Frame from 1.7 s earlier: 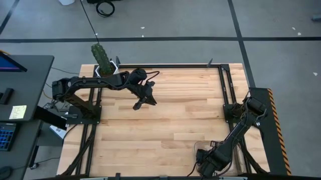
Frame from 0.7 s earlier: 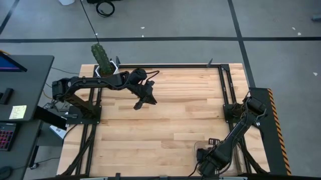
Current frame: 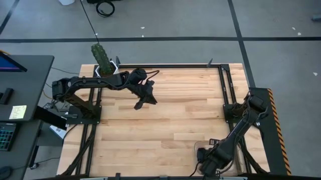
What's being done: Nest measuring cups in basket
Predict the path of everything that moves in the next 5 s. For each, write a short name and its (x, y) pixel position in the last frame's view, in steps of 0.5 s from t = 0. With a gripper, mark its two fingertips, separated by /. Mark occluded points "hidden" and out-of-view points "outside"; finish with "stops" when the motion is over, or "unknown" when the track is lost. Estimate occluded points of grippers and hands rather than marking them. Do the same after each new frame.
robot's left gripper: (157, 102)/(156, 104) (157, 102)/(157, 104) (156, 105)/(155, 107) (151, 109)/(150, 111) (151, 109)/(150, 111) (152, 112)/(150, 113) (143, 111)/(142, 111) (153, 98)/(152, 99) (138, 93)/(138, 94) (121, 93)/(121, 94) (118, 97)/(118, 99)
robot's right gripper: (213, 164)/(214, 159) (214, 163)/(214, 159) (216, 162)/(217, 158) (214, 159)/(217, 156) (219, 156)/(222, 153) (214, 141)/(212, 136) (221, 128)/(220, 123) (226, 127)/(223, 123) (232, 119)/(228, 116) (232, 113)/(228, 109) (227, 118)/(224, 114)

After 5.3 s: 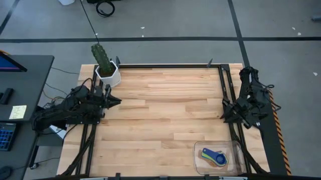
robot's left gripper: (121, 100)/(121, 102) (124, 103)/(124, 104) (124, 107)/(123, 108) stops
robot's right gripper: (224, 122)/(220, 118) (218, 126)/(215, 122) (214, 127)/(212, 123) (214, 129)/(212, 125) (218, 133)/(215, 130) stops

